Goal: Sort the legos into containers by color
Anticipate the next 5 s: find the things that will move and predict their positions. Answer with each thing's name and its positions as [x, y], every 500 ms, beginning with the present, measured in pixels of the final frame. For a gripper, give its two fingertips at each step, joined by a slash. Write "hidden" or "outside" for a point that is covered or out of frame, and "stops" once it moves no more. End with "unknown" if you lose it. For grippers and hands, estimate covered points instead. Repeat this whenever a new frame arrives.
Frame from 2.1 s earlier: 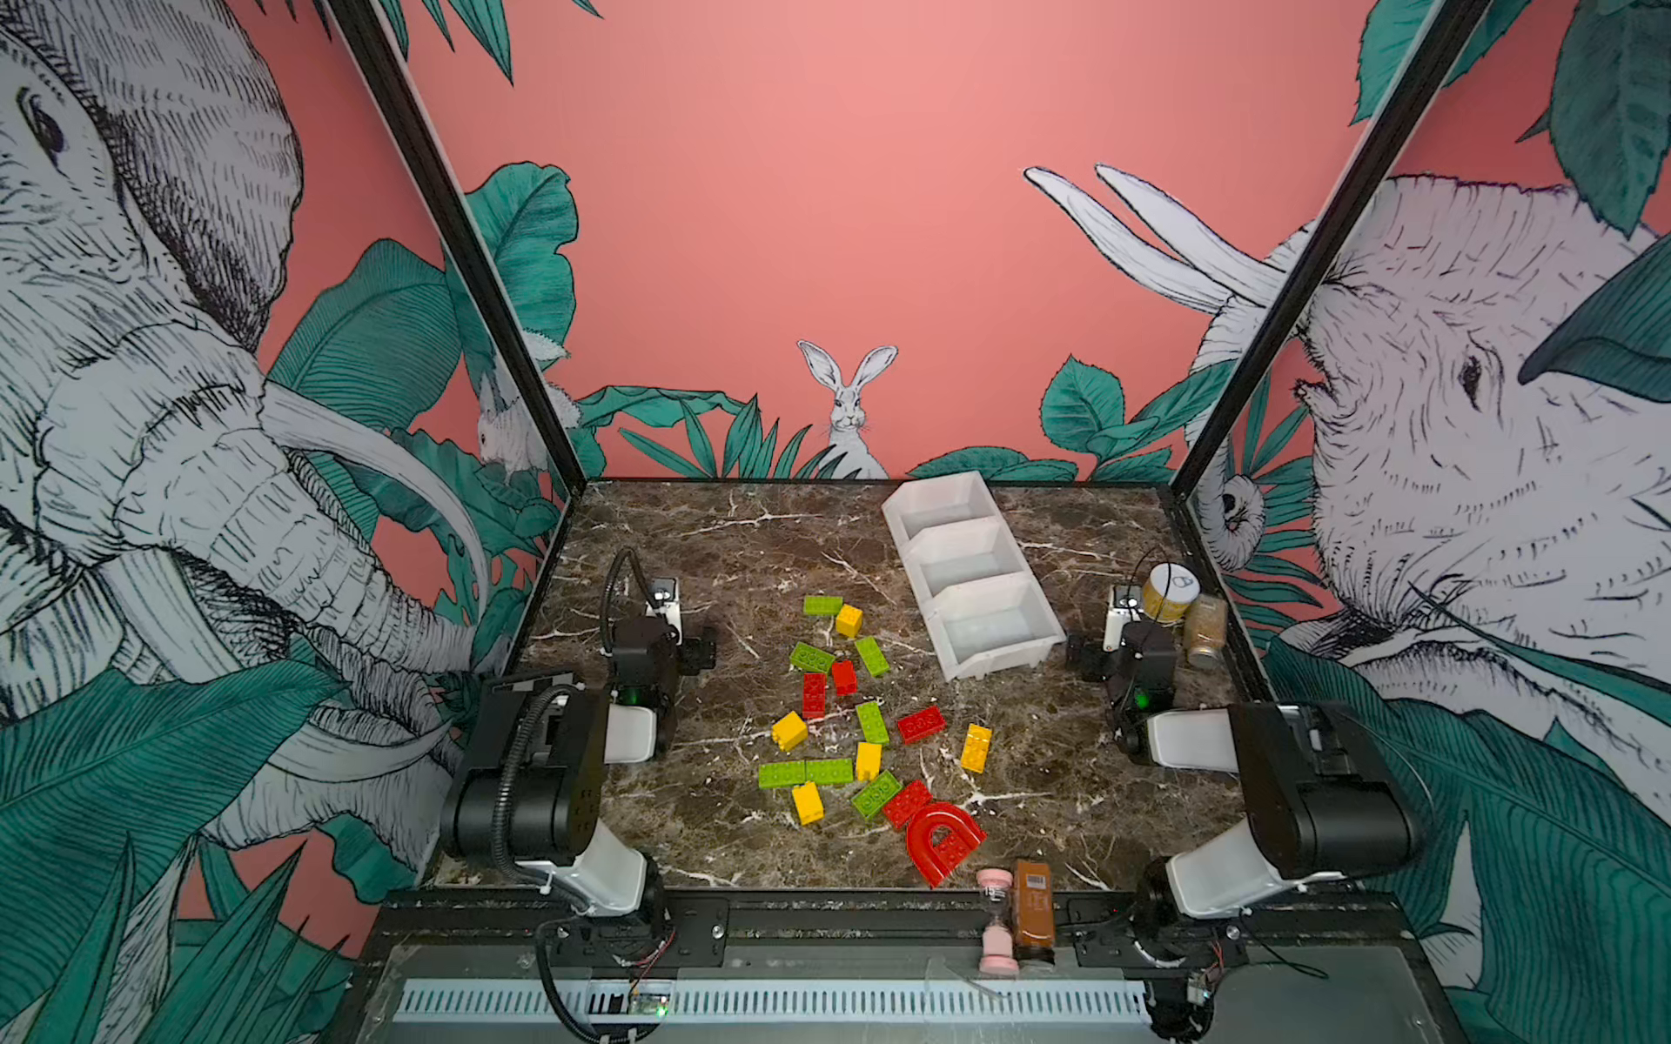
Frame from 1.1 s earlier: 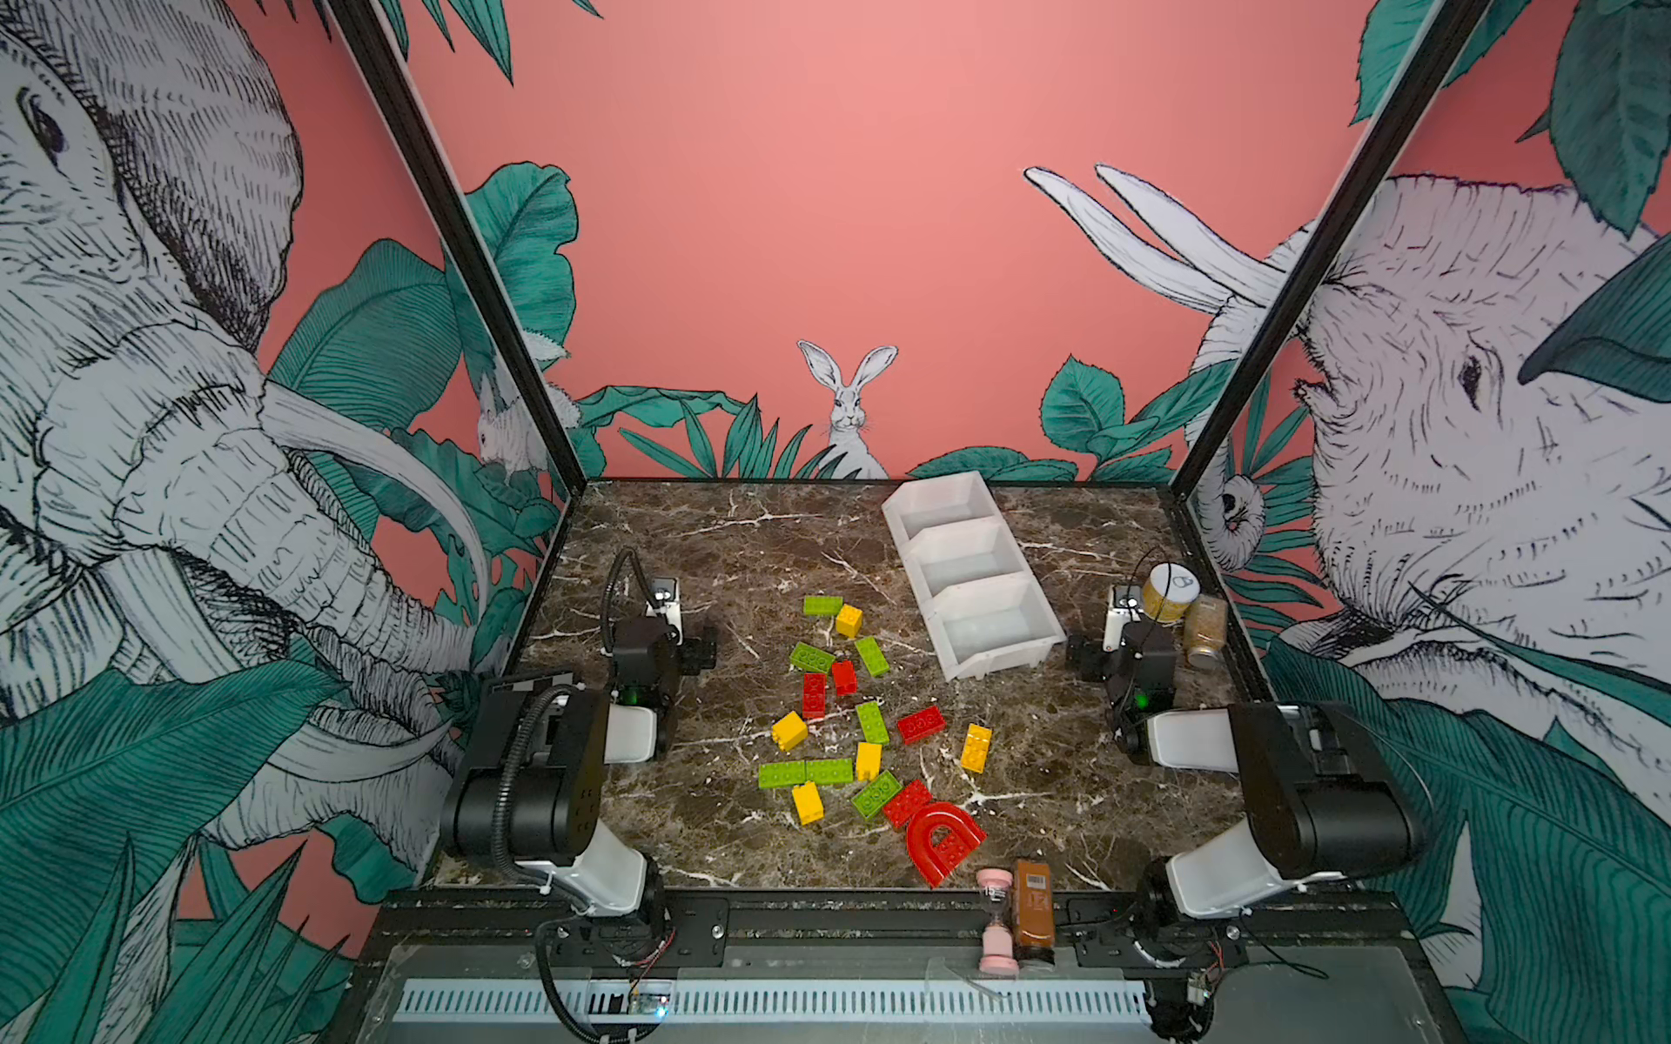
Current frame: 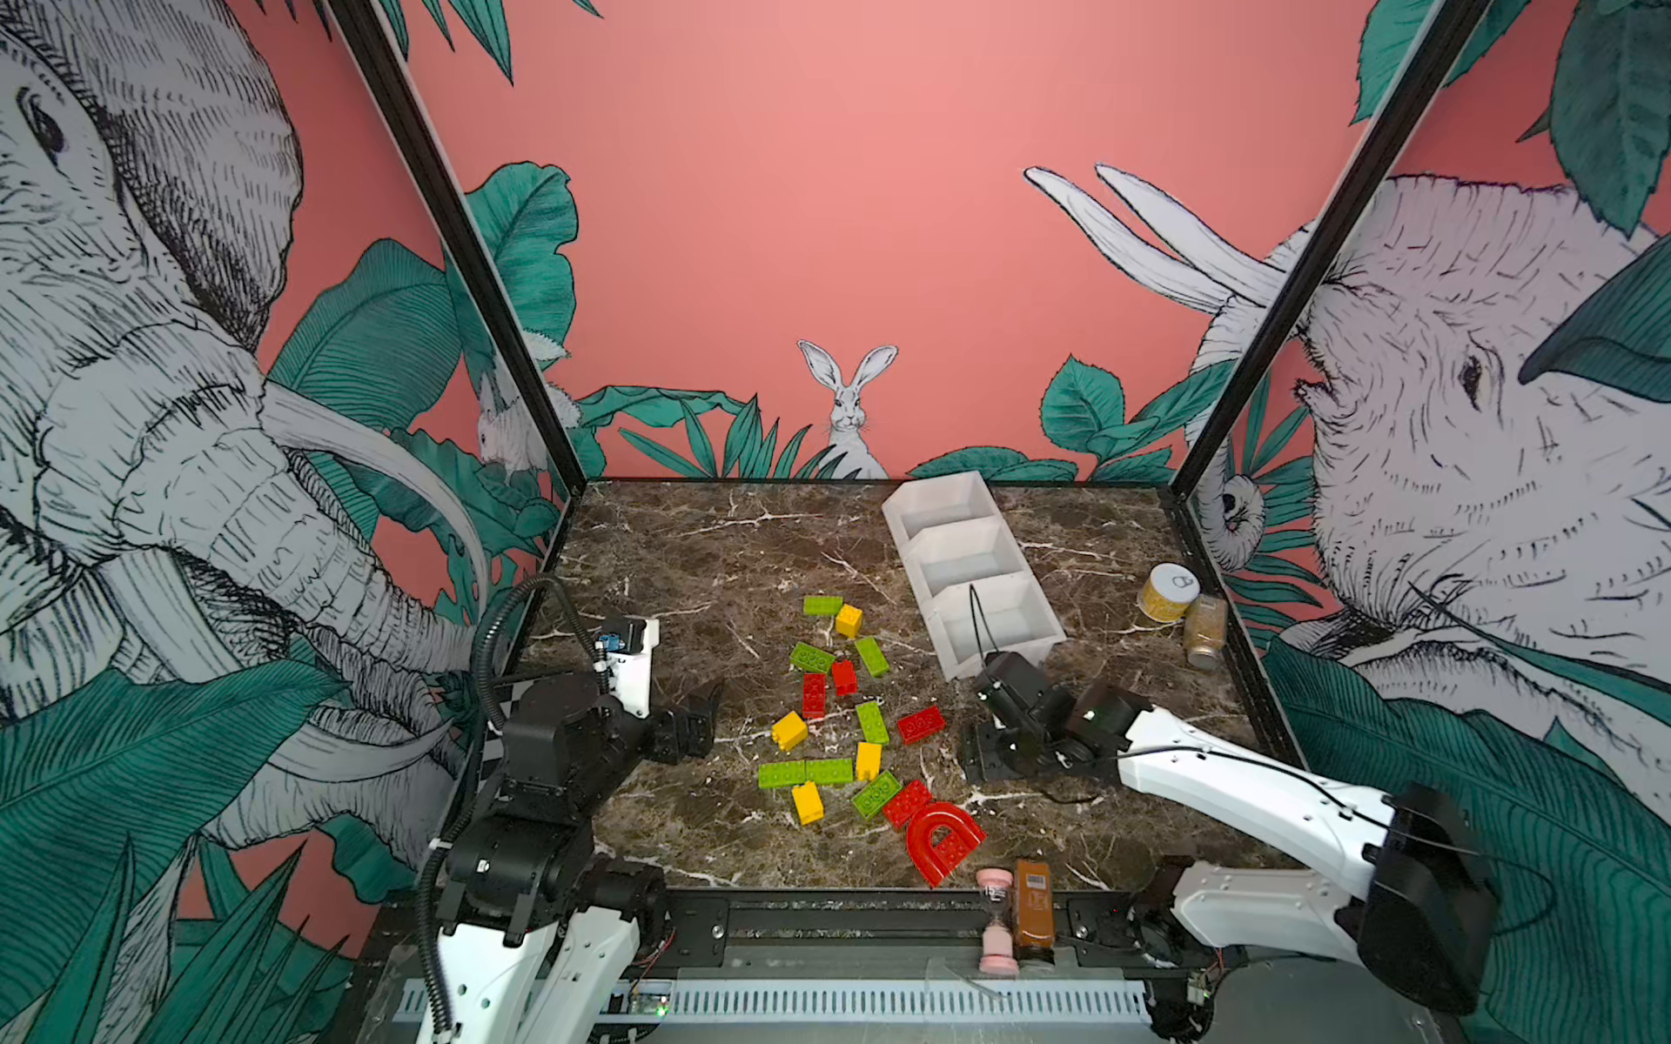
red arch lego: [943, 840] [943, 840] [940, 840] [933, 817] [931, 792] [933, 787] [935, 780] [953, 736] [984, 628] stops
robot's left gripper: [651, 669]/[722, 680] [652, 670]/[723, 681] [647, 673]/[719, 683] [640, 674]/[713, 683] [636, 676]/[710, 684] [638, 676]/[711, 684] [679, 674]/[743, 690] [703, 676]/[761, 694] stops
robot's right gripper: [957, 760]/[1006, 757] [921, 816]/[968, 799] [938, 841]/[978, 818] [930, 813]/[971, 792] [918, 770]/[963, 752] [928, 777]/[961, 764] [931, 777]/[949, 770] [945, 730]/[963, 726] [977, 625]/[994, 624] [980, 617]/[996, 615] [986, 617]/[1020, 614]

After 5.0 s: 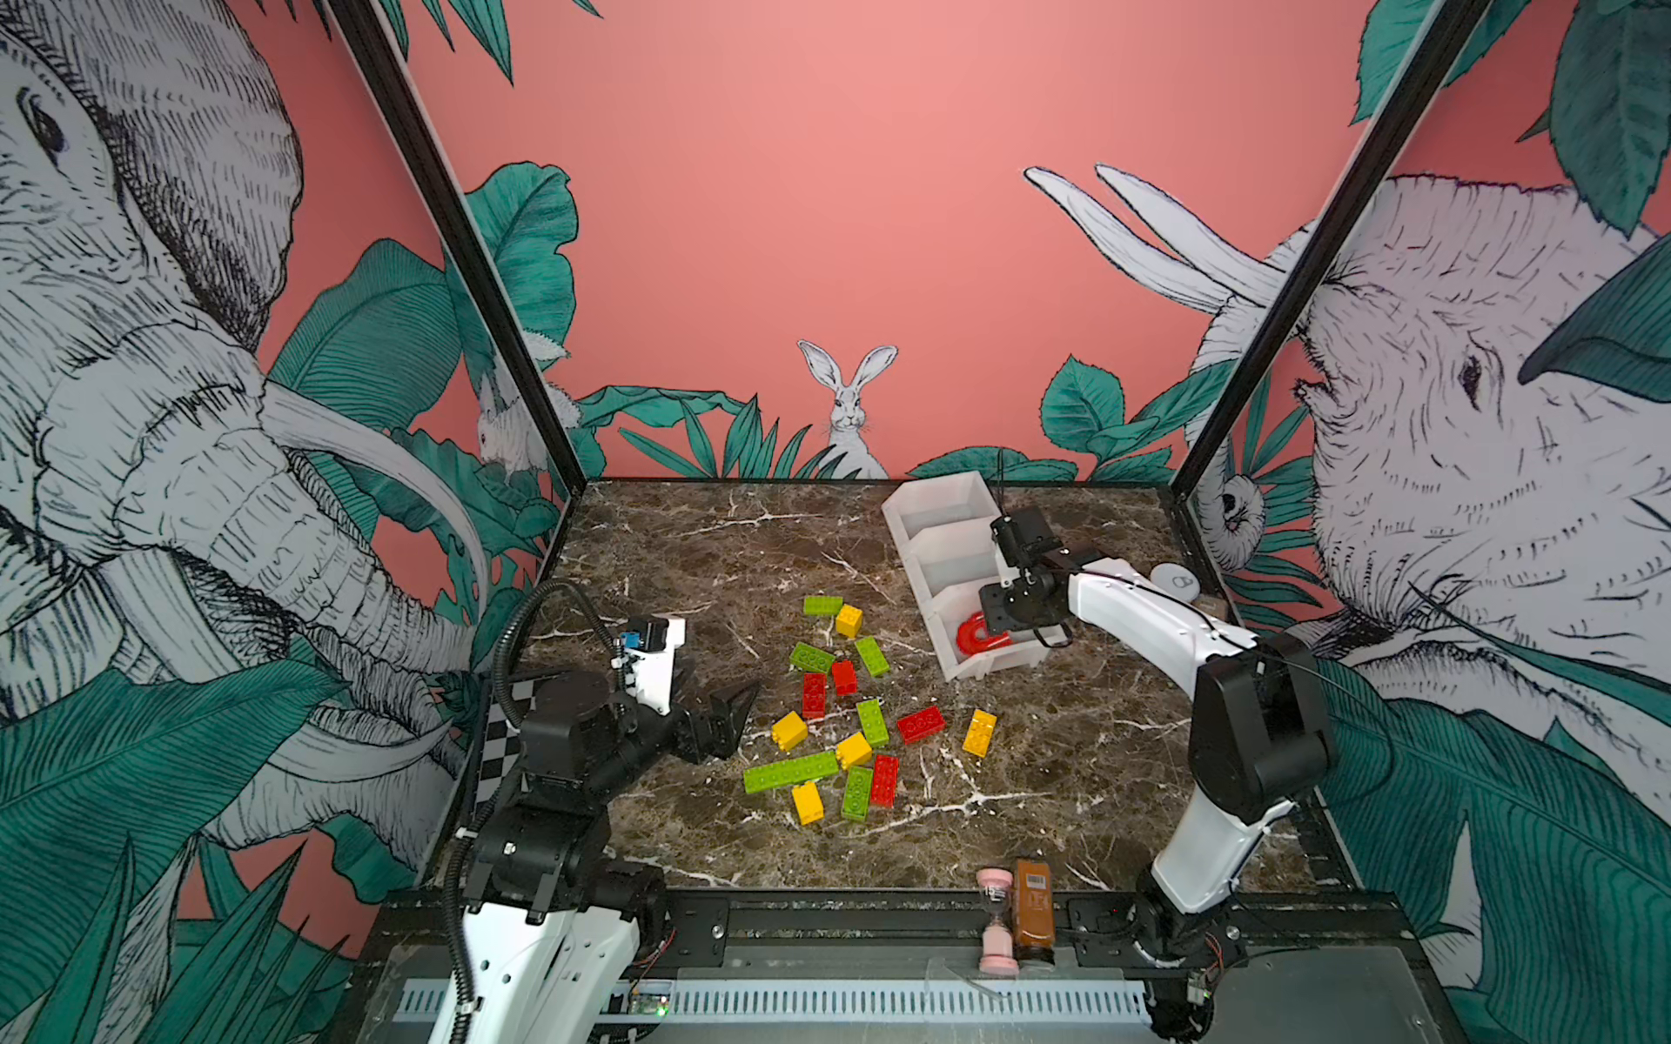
red arch lego: [987, 632] [987, 632] [987, 632] [992, 631] [1011, 630] [1018, 632] [1016, 627] [1019, 619] [1032, 613] stops
robot's right gripper: [986, 617]/[1020, 614] [989, 652]/[1033, 665] [972, 645]/[1017, 665] [986, 641]/[1026, 657] [1032, 637]/[1066, 643] [1022, 579]/[1064, 593] [975, 572]/[1014, 587] [981, 578]/[1008, 585] [988, 582]/[1002, 584] [993, 577]/[1027, 580] [996, 719]/[1035, 725]

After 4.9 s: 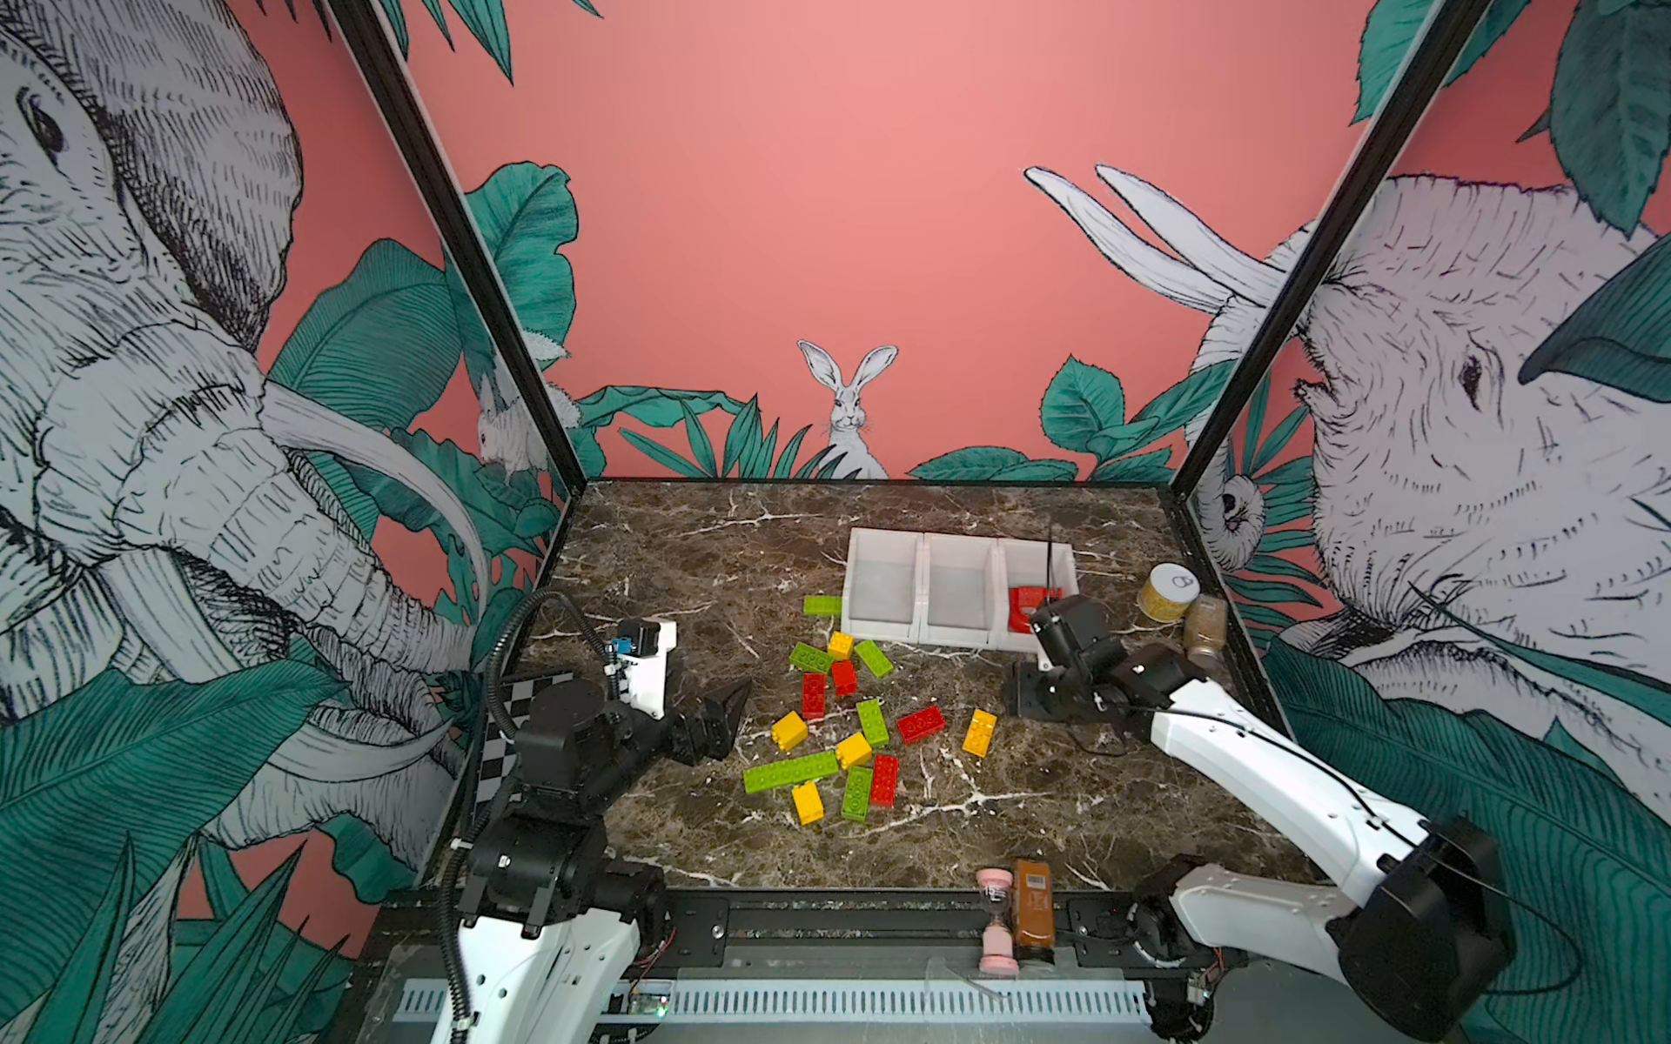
long yellow lego brick: [979, 733] [979, 733] [979, 733] [968, 736] [968, 744] [969, 746] [969, 746] [969, 715] [956, 622] [950, 603] [948, 603]
robot's right gripper: [1000, 694]/[1038, 700] [963, 725]/[1003, 730] [965, 729]/[995, 731] [971, 722]/[988, 722] [952, 659]/[985, 656] [950, 749]/[982, 732] [952, 749]/[971, 739] [953, 710]/[968, 705] [941, 602]/[956, 599] [935, 594]/[960, 592] [926, 629]/[971, 618]

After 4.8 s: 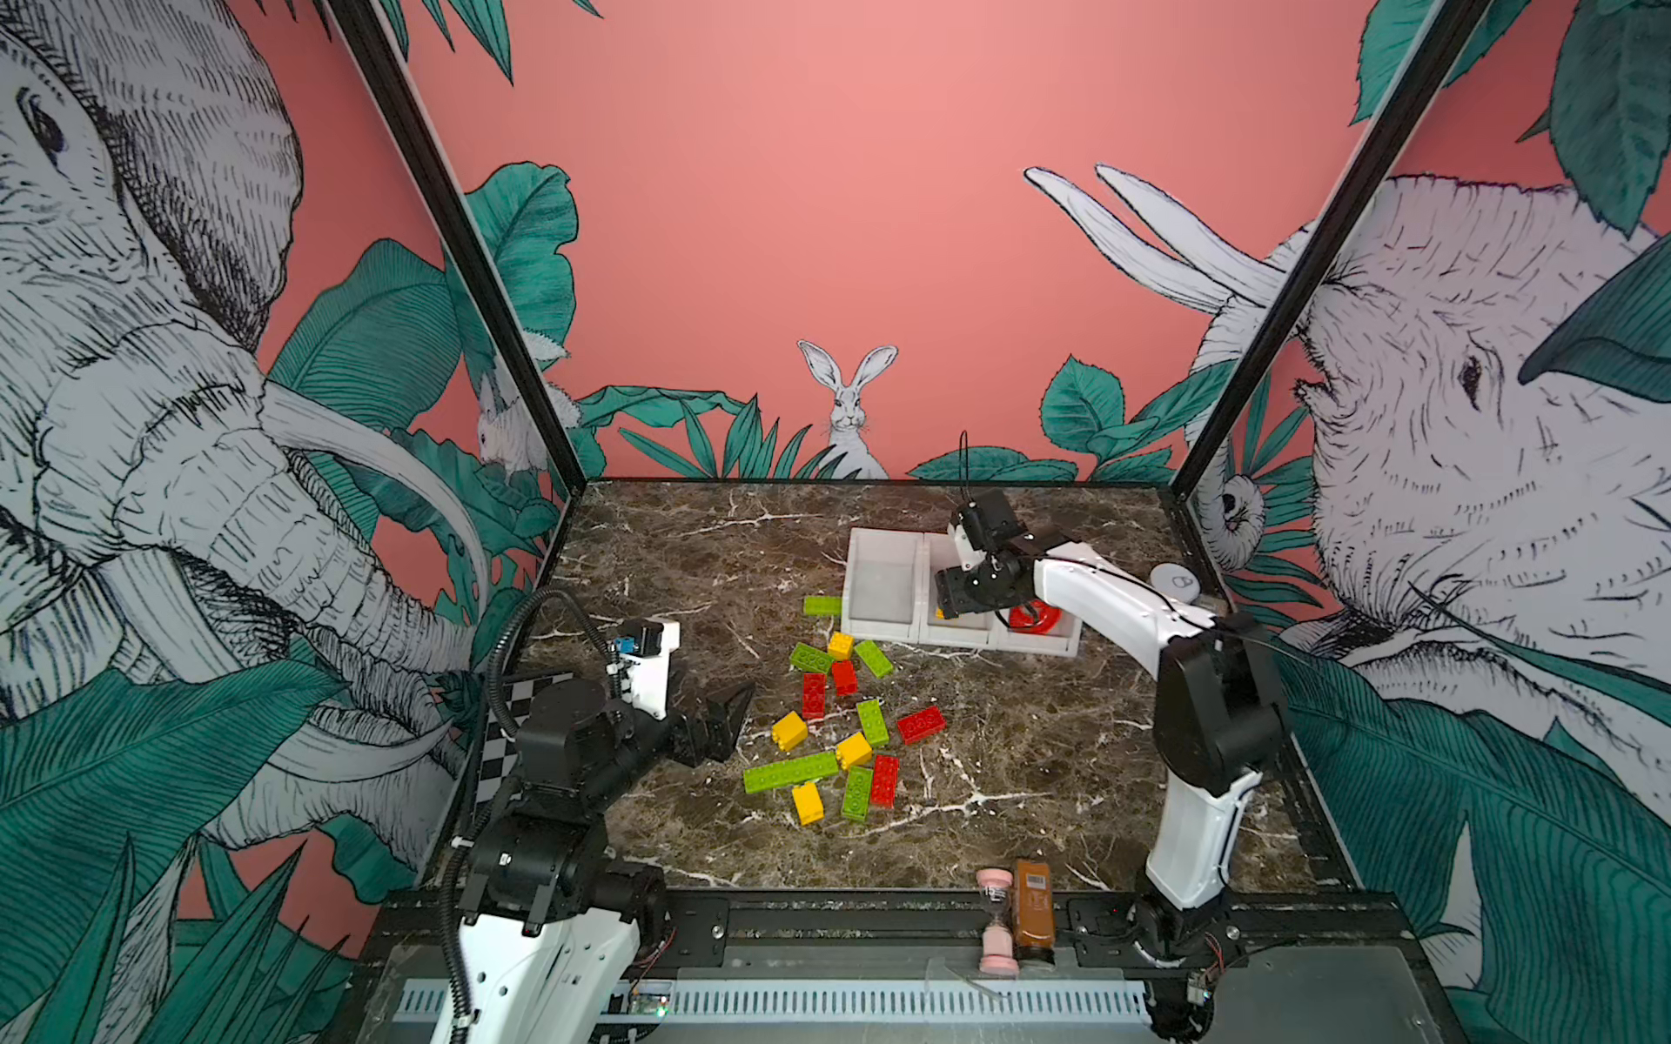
robot's right gripper: [936, 603]/[975, 598] [917, 721]/[965, 702] [902, 744]/[950, 723] [889, 737]/[936, 720] [903, 736]/[938, 725] [929, 688]/[965, 680] [992, 600]/[1027, 599] [1003, 574]/[1035, 577] [1004, 576]/[1049, 580] [1014, 636]/[1045, 637] [977, 569]/[989, 571]

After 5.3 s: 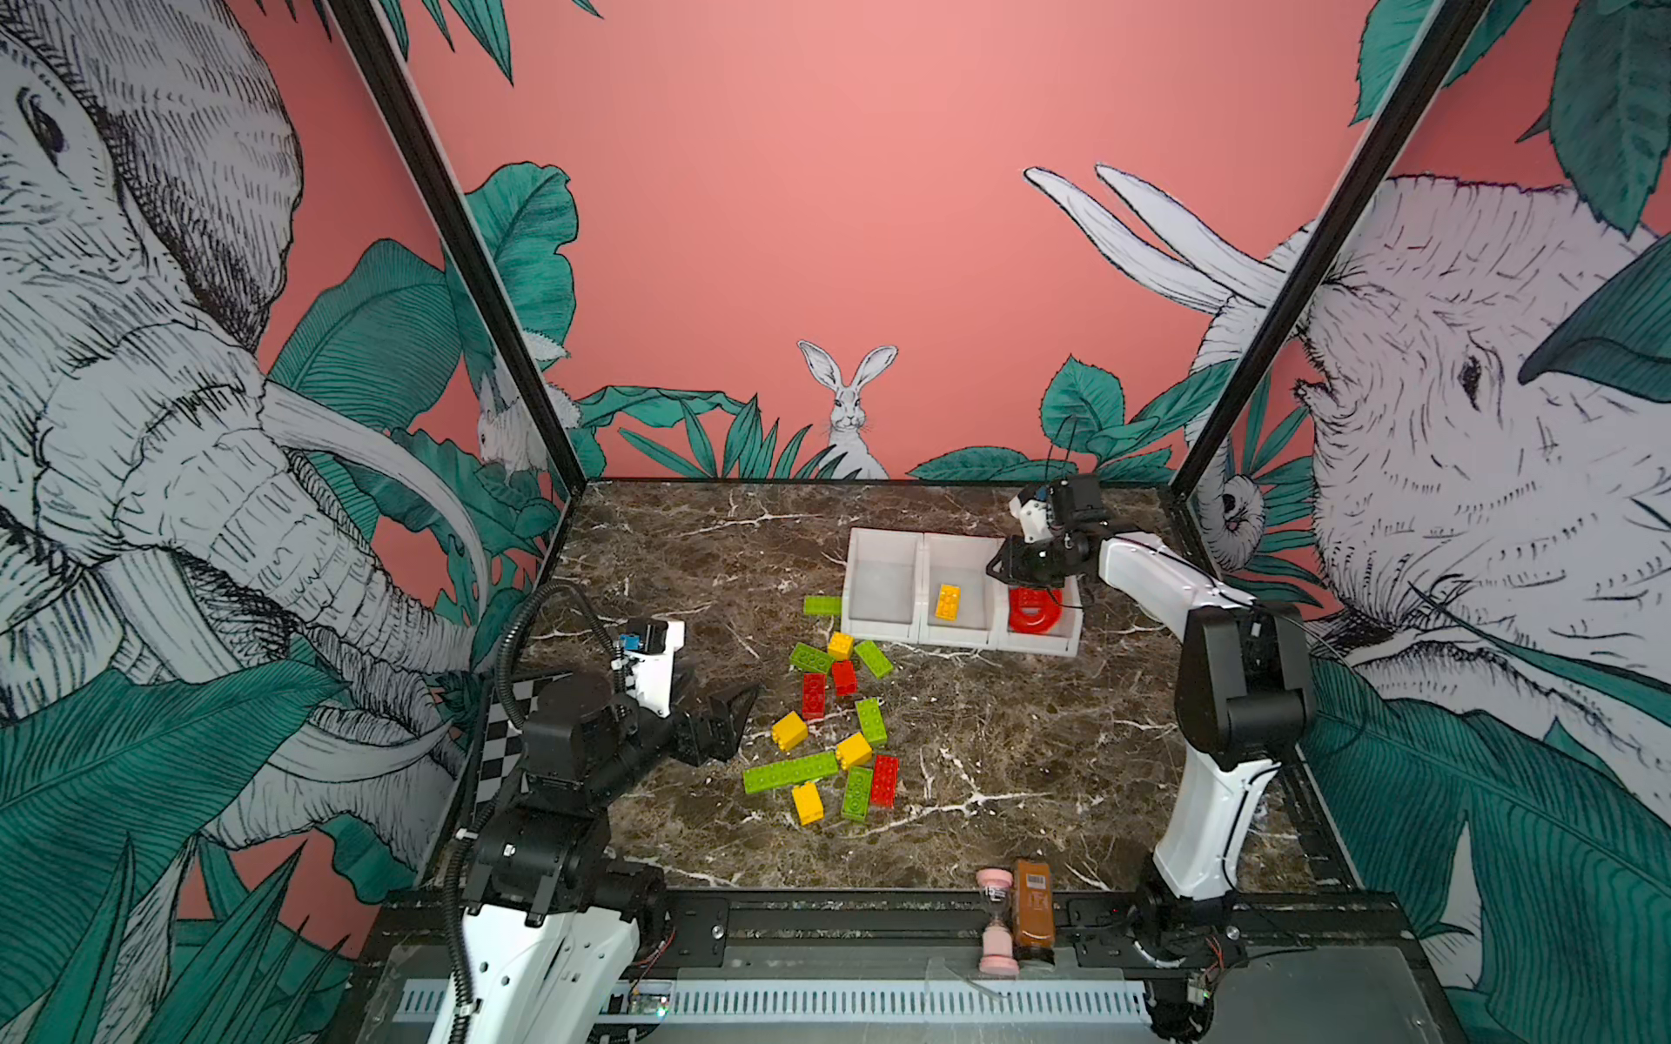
red lego brick: [885, 780] [885, 780] [885, 780] [885, 780] [890, 781] [903, 783] [927, 783] [927, 783] hidden [1018, 642] [1029, 609]
robot's right gripper: [987, 568]/[997, 571] [1021, 566]/[1036, 570] [957, 695]/[980, 695] [889, 771]/[914, 767] [874, 782]/[900, 775] [904, 788]/[931, 779] [910, 766]/[944, 754] [907, 785]/[936, 772] [914, 787]/[930, 780] [967, 685]/[983, 682] [1024, 596]/[1039, 598]

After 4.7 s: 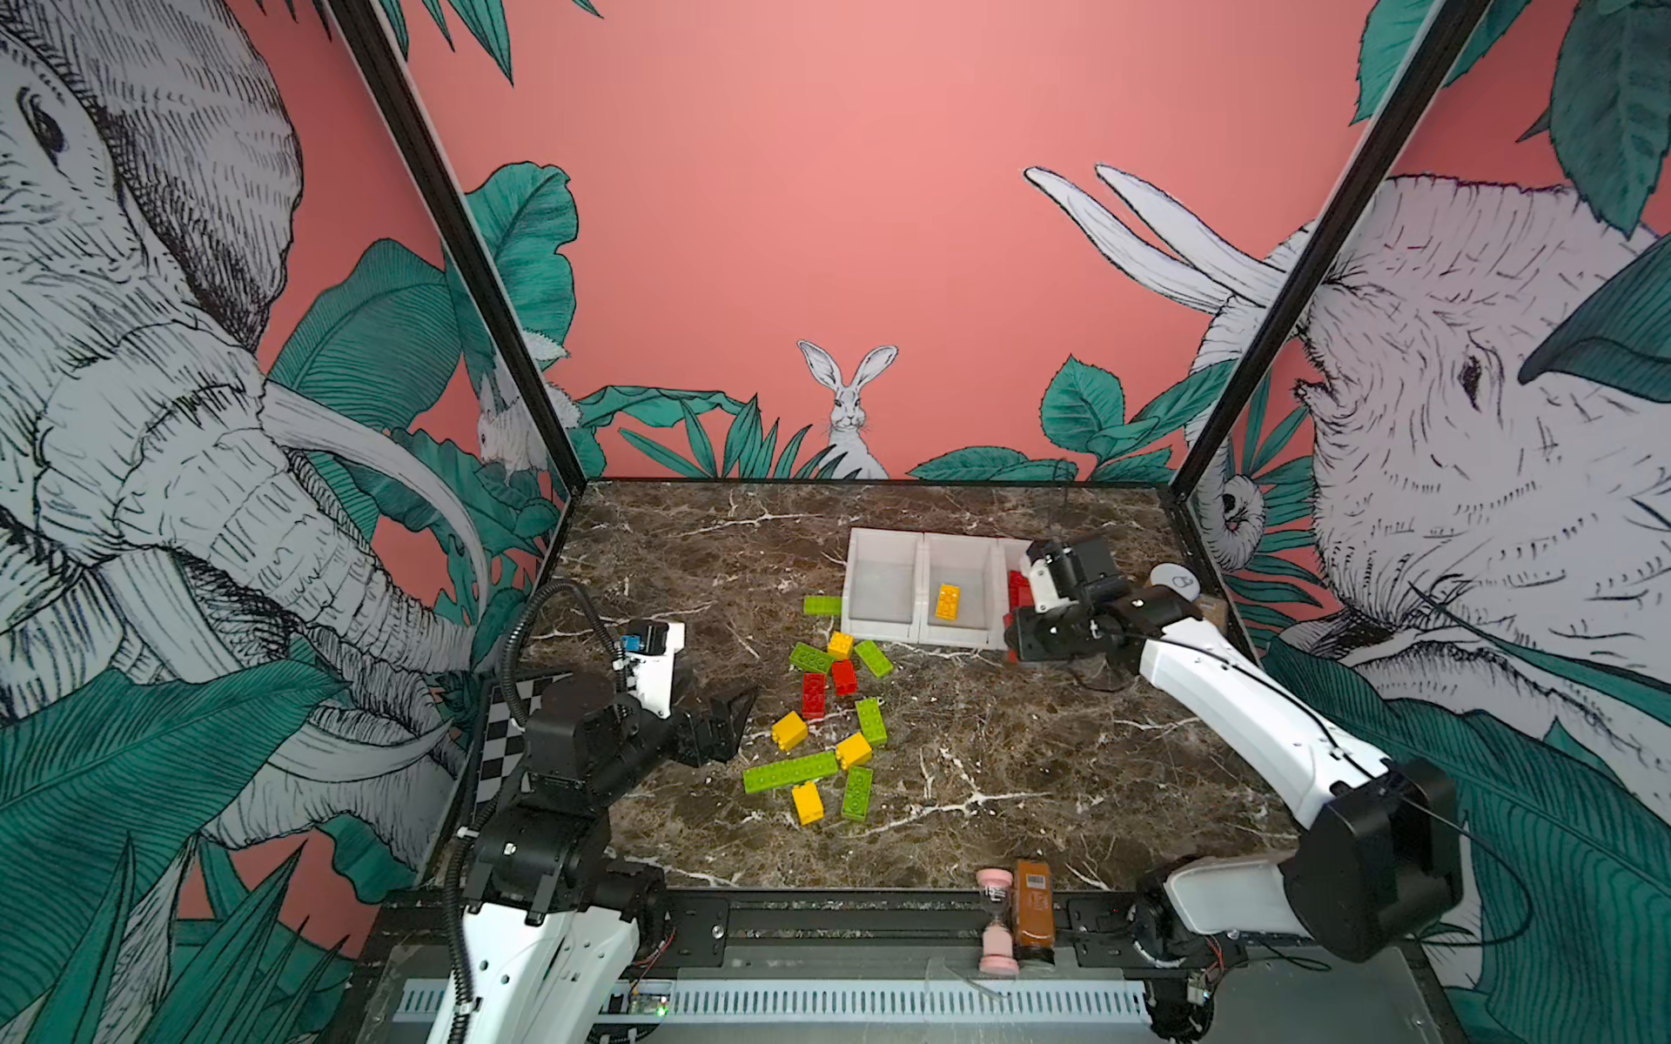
red lego brick: [1018, 642] [1037, 587] [1035, 594] hidden [1034, 598] [1034, 598] [1034, 598] hidden hidden hidden hidden
robot's right gripper: [1005, 637]/[1021, 637] [1021, 579]/[1036, 582] [1016, 566]/[1045, 569] [935, 688]/[969, 685] [863, 776]/[901, 769] [835, 793]/[874, 785] [846, 797]/[873, 791] [884, 788]/[902, 784] [907, 679]/[924, 677] [877, 596]/[892, 594] [865, 585]/[886, 584]

